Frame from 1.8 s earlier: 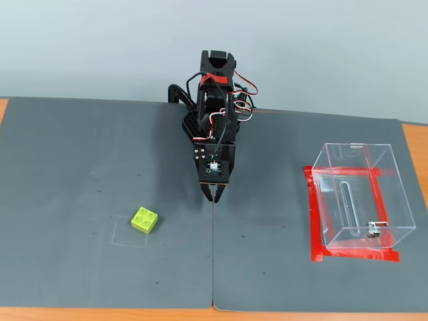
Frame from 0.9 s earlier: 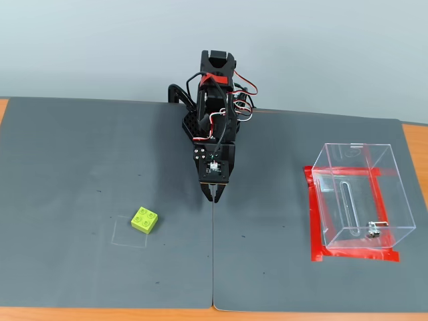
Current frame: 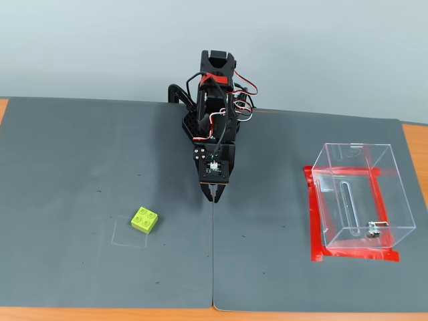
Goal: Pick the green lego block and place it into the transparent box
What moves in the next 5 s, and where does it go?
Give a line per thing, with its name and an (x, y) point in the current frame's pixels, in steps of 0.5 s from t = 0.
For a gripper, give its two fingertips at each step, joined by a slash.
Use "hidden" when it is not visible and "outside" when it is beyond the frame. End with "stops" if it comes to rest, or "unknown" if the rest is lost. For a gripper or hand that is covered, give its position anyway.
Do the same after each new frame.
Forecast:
gripper: (211, 202)/(211, 202) (211, 202)/(211, 202) (211, 202)/(211, 202) (211, 202)/(211, 202) (211, 202)/(211, 202) (213, 200)/(213, 200) (166, 185)/(166, 185) (143, 171)/(141, 170) (149, 187)/(126, 176) (154, 202)/(128, 191) (152, 214)/(126, 205)

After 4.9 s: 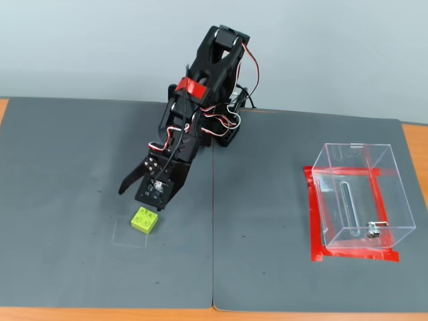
green lego block: (144, 220) (144, 220) (144, 220) (144, 220) (144, 220) (144, 220) (144, 220) (144, 220) (166, 232) (276, 210) (334, 182)
gripper: (153, 213)/(126, 203) (150, 218)/(124, 209) (149, 224)/(123, 215) (149, 228)/(124, 220) (147, 231)/(122, 223) (147, 231)/(132, 226) (150, 228)/(136, 223) (150, 228)/(139, 223) (159, 235)/(146, 232) (280, 221)/(268, 225) (361, 159)/(357, 166)

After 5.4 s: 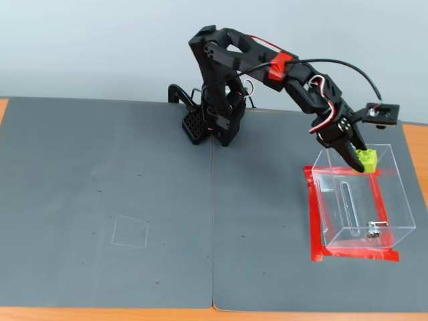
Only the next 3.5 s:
green lego block: (365, 160) (363, 165) (377, 219) (375, 226) stops
gripper: (368, 160)/(366, 168) (365, 164)/(364, 172) (365, 164)/(363, 177) (344, 173)/(339, 179) (268, 182)/(268, 182) (225, 196)/(225, 196) (218, 204)/(218, 204) (218, 202)/(218, 202)

